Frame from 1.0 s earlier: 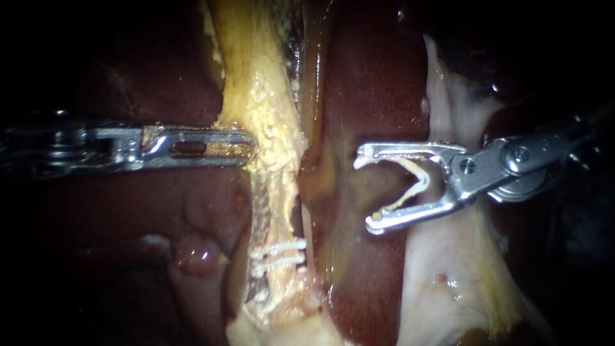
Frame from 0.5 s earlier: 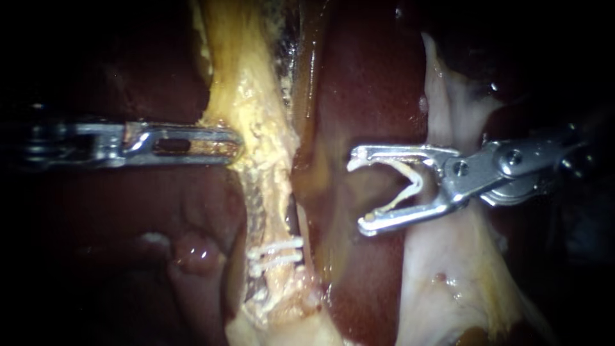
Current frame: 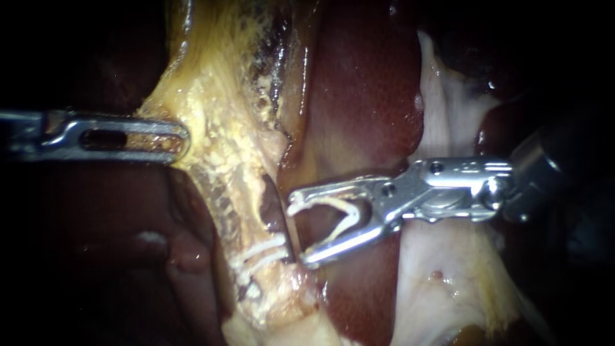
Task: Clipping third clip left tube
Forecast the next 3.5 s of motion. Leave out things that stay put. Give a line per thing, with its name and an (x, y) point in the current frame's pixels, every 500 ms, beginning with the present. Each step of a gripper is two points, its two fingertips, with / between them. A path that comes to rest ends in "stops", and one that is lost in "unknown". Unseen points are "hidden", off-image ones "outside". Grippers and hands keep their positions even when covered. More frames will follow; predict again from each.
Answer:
white surgical clip: (332, 221) (301, 221) (275, 222) (268, 225) (261, 220) (250, 214) (237, 212) (240, 209)
right gripper: (290, 199)/(304, 261) (270, 201)/(272, 259) (252, 203)/(246, 258) (248, 205)/(244, 262) (246, 200)/(237, 256) (240, 197)/(222, 247) (226, 203)/(201, 237) (229, 200)/(204, 232)

